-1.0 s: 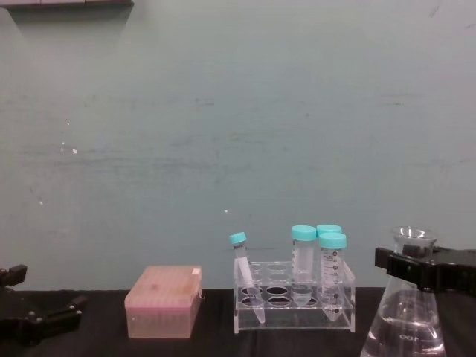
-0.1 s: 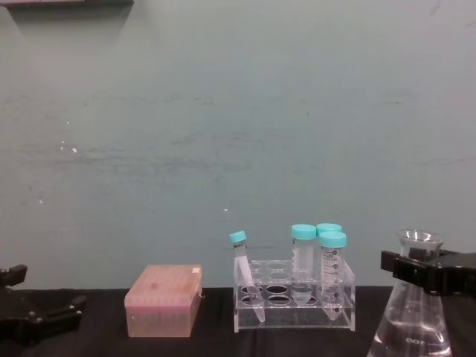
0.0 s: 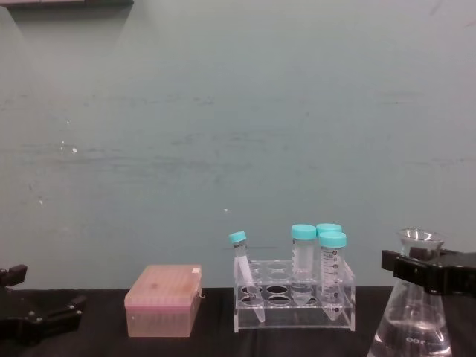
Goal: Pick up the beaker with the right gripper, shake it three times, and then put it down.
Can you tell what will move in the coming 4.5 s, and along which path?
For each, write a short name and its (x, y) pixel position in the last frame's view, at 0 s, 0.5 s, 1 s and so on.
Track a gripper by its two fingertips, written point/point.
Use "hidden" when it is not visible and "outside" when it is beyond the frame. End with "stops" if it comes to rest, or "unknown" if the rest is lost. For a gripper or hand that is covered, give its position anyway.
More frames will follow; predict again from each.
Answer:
clear glass conical flask: (414, 305) (409, 302) (404, 304) (404, 305) (405, 305) (405, 309) stops
robot's right gripper: (387, 259)/(409, 256) (383, 256)/(406, 252) (378, 257)/(400, 254) (379, 259)/(401, 255) (378, 259)/(400, 255) (377, 258)/(401, 255) (367, 260)/(412, 253) (371, 240)/(419, 233) (453, 203)/outside outside

